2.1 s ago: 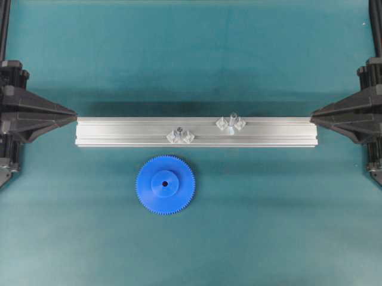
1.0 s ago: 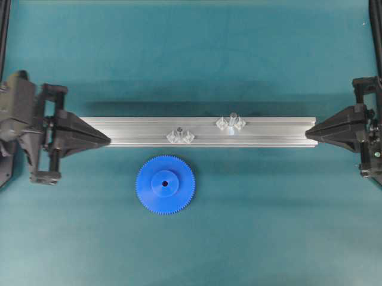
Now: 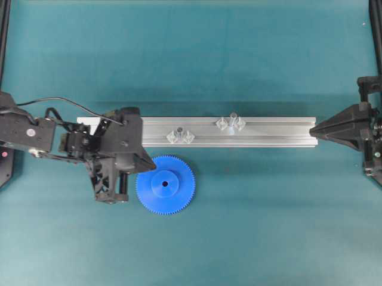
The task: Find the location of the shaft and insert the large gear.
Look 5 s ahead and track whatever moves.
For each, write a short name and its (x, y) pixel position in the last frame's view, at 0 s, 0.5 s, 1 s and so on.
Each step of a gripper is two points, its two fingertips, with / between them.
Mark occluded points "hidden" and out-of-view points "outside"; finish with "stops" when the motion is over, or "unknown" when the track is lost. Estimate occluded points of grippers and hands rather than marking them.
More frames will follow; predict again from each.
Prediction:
robot's left gripper: (153, 168)/(153, 170) (161, 171)/(161, 173) (167, 174)/(167, 176) (171, 179)/(171, 181) (171, 180)/(171, 182) (171, 182)/(170, 187) (173, 166)/(167, 205) (172, 165)/(167, 204) (173, 166)/(168, 204) (173, 166)/(169, 204) (168, 170)/(165, 199)

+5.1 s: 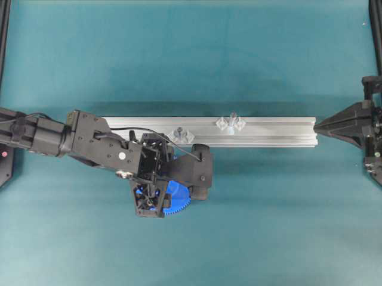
large blue gear: (165, 185) (165, 185) (166, 182) (167, 179) (183, 173) (201, 156) (219, 138) (237, 120) (237, 119) (237, 117) (237, 114)
robot's left gripper: (168, 170)/(165, 199) (167, 171)/(165, 199) (169, 170)/(166, 199) (172, 166)/(169, 196) (187, 160)/(182, 190) (206, 141)/(199, 173) (222, 115)/(216, 148) (242, 102)/(237, 134) (249, 97)/(244, 129) (246, 98)/(242, 129) (245, 101)/(241, 131)

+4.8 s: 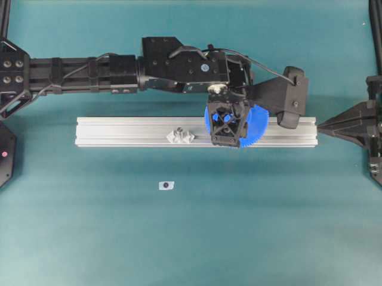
robot's left gripper: (245, 101)/(241, 131) (244, 95)/(240, 124) (242, 92)/(239, 121) (242, 105)/(240, 135) (235, 110)/(232, 140) (235, 99)/(233, 129) (239, 95)/(237, 124) (239, 94)/(237, 124) (240, 93)/(238, 128) (244, 92)/(242, 128) (245, 91)/(243, 127)

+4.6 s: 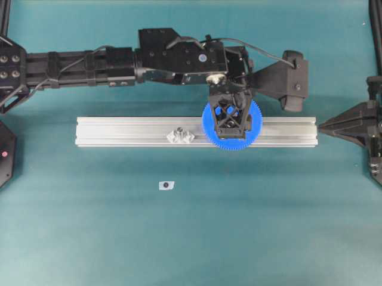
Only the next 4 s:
robot's left gripper: (246, 91)/(244, 127) (245, 91)/(243, 127) (247, 100)/(244, 137) (250, 97)/(246, 135) (246, 92)/(243, 131) (243, 92)/(240, 132) (244, 89)/(242, 128) (243, 87)/(242, 126) (242, 84)/(241, 123)

